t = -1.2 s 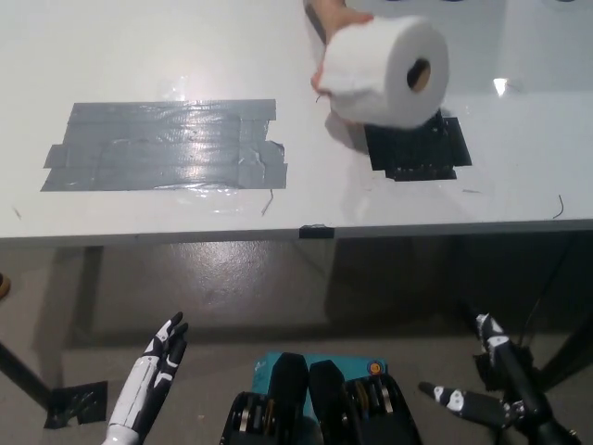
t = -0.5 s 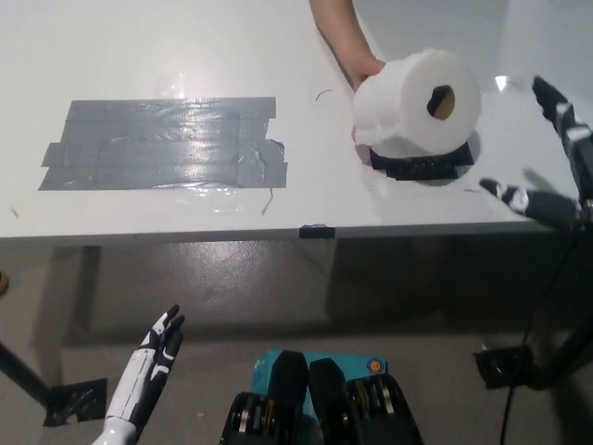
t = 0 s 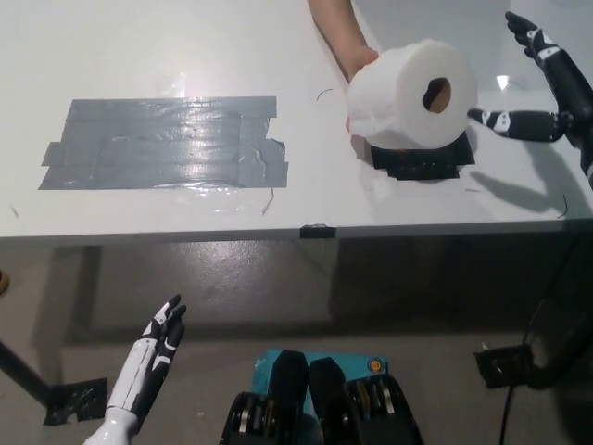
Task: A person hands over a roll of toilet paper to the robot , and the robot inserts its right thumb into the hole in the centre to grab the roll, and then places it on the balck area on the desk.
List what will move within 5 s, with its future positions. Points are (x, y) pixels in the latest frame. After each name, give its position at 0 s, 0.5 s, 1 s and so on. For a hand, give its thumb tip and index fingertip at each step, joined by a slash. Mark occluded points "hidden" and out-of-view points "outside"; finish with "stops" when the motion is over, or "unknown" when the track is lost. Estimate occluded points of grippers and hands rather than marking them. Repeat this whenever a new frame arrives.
white toilet paper roll: (412, 95) (409, 105) (409, 107) (408, 110) (406, 111) (402, 109) (404, 108) (405, 110) (408, 102) (402, 88) (399, 95)
left robot hand: (182, 324)/(179, 296) (184, 323)/(181, 294) (189, 323)/(185, 294) (190, 321)/(186, 292) (193, 312)/(189, 284) (195, 312)/(191, 283) (196, 311)/(192, 281) (197, 309)/(193, 279) (199, 306)/(195, 275) (201, 299)/(197, 268) (206, 286)/(202, 253)
right robot hand: (469, 113)/(507, 13) (458, 98)/(490, 3) (453, 115)/(482, 18) (444, 122)/(469, 22) (422, 100)/(454, 0) (416, 100)/(449, 0) (414, 109)/(436, 7) (412, 118)/(426, 19) (414, 107)/(417, 6) (408, 93)/(388, 2) (405, 98)/(383, 45)
human hand: (378, 55)/(351, 133) (379, 60)/(349, 139) (381, 61)/(350, 141) (380, 63)/(349, 145) (380, 64)/(349, 147) (375, 65)/(347, 150) (376, 65)/(350, 150) (377, 65)/(351, 151) (376, 63)/(355, 145) (373, 57)/(353, 138) (368, 62)/(349, 142)

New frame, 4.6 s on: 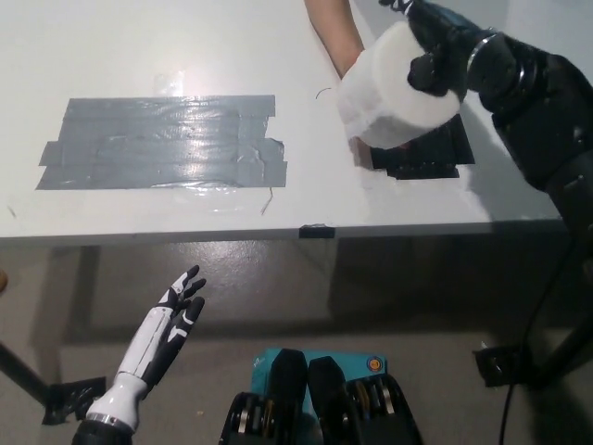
white toilet paper roll: (400, 85) (398, 97) (399, 81) (421, 56) (454, 17) (456, 25) (430, 109) (419, 147) stops
left robot hand: (202, 298)/(197, 266) (207, 284)/(203, 250) (208, 279)/(204, 247) (208, 277)/(205, 246) (209, 273)/(205, 242) (210, 272)/(207, 238) (211, 272)/(207, 238) stops
right robot hand: (406, 91)/(381, 3) (405, 100)/(384, 56) (408, 82)/(404, 46) (431, 65)/(436, 36) (477, 23)/(475, 12) (473, 14)/(473, 5) (432, 87)/(443, 63) (413, 121)/(426, 81) (431, 55)/(441, 31) outside (447, 121)/(472, 21)
human hand: (372, 56)/(352, 137) (367, 63)/(348, 143) (353, 21)/(333, 122) outside outside outside outside outside outside outside outside

